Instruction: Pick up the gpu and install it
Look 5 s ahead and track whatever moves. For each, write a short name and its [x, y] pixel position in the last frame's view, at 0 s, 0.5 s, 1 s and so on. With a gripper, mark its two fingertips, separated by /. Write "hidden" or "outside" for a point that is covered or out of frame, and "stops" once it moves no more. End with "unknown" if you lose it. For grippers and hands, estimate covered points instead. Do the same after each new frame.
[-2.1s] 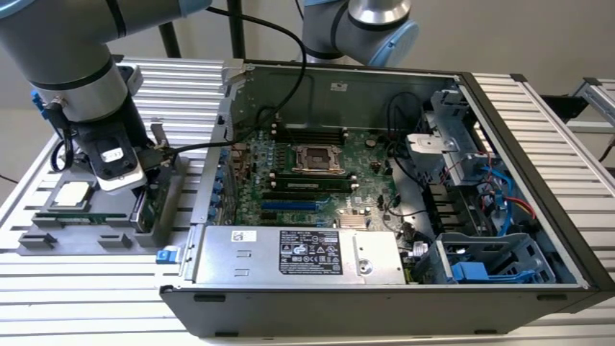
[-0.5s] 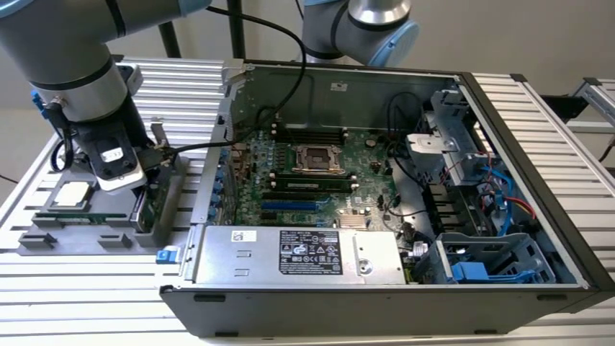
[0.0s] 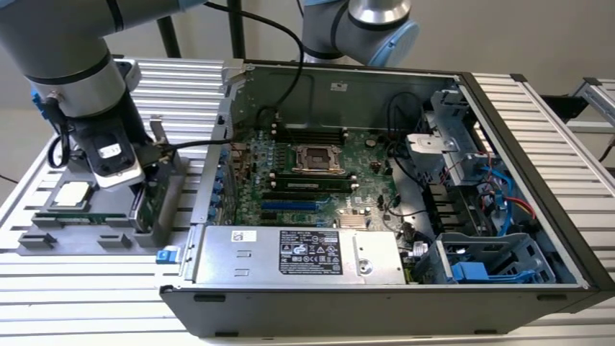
green graphics card: [150, 188] [149, 186] [148, 184] [147, 181] [146, 179] [145, 175] [143, 172] [142, 169] [140, 166] [139, 162] [137, 159]
gripper: [148, 193]/[148, 193] [146, 191]/[146, 191] [145, 188]/[145, 188] [144, 185]/[144, 185] [142, 182]/[142, 182] [140, 179]/[140, 179] [139, 175]/[139, 175] [137, 172]/[137, 172] [135, 168]/[135, 168] [133, 164]/[133, 164] [131, 159]/[131, 159]

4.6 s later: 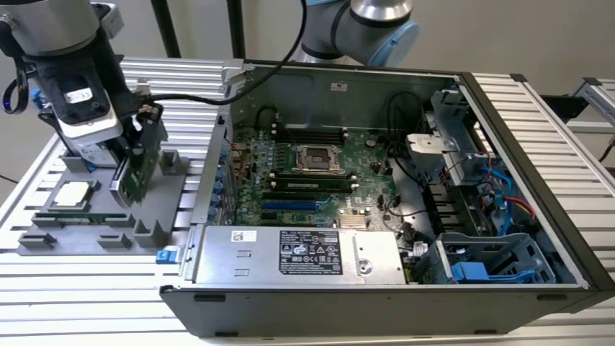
green graphics card: [138, 161] [137, 158] [135, 154] [133, 150] [132, 147] [130, 143] [128, 138] [126, 134] [124, 128] [121, 123] [119, 118]
gripper: [133, 163]/[133, 163] [130, 159]/[130, 159] [128, 155]/[128, 155] [127, 151]/[127, 151] [125, 147]/[125, 147] [123, 143]/[123, 143] [121, 139]/[121, 139] [119, 135]/[119, 135] [116, 131]/[116, 131] [114, 126]/[114, 126] [111, 121]/[111, 121]

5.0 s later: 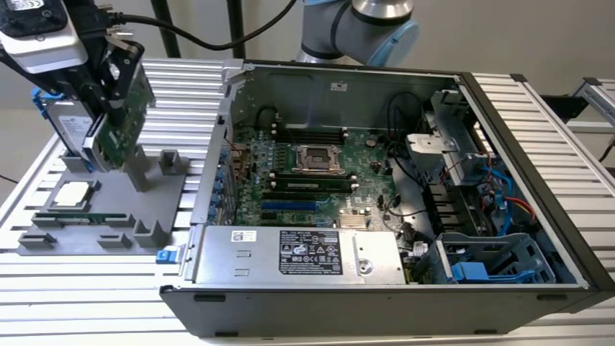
green graphics card: [119, 118] [117, 113] [115, 109] [113, 106] [111, 101] [110, 99] [115, 100] [120, 100] [124, 100] [129, 101] [135, 101]
gripper: [111, 121]/[111, 121] [109, 116]/[109, 116] [107, 112]/[107, 112] [104, 107]/[104, 107] [102, 102]/[102, 102] [101, 100]/[101, 100] [101, 100]/[101, 100] [103, 100]/[103, 100] [111, 100]/[111, 100] [120, 100]/[120, 100] [127, 101]/[127, 101]

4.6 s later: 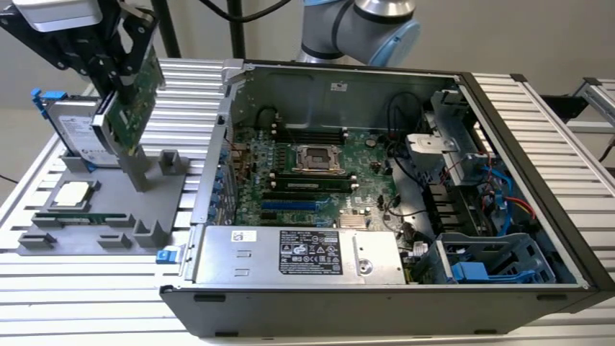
green graphics card: [130, 101] [137, 101] [144, 102] [151, 102] [158, 103] [162, 103] [166, 102] [170, 101] [174, 100] [180, 100] [186, 100]
gripper: [121, 100]/[121, 100] [129, 101]/[129, 101] [137, 101]/[137, 101] [145, 101]/[145, 101] [152, 101]/[152, 101] [157, 100]/[157, 100] [161, 99]/[161, 99] [165, 97]/[165, 97] [169, 95]/[169, 95] [176, 94]/[176, 94] [182, 95]/[182, 95]

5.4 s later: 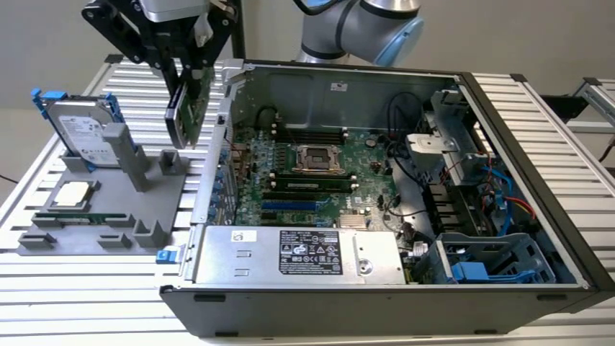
green graphics card: [190, 100] [196, 100] [202, 100] [206, 100] [210, 100] [215, 101] [219, 101] [229, 102] [238, 103] [249, 103] [260, 104]
gripper: [187, 95]/[187, 95] [194, 95]/[194, 95] [200, 95]/[200, 95] [201, 95]/[201, 95] [203, 95]/[203, 95] [211, 95]/[211, 95] [220, 96]/[220, 96] [230, 96]/[230, 96] [241, 96]/[241, 96] [252, 97]/[252, 97] [262, 97]/[262, 97]

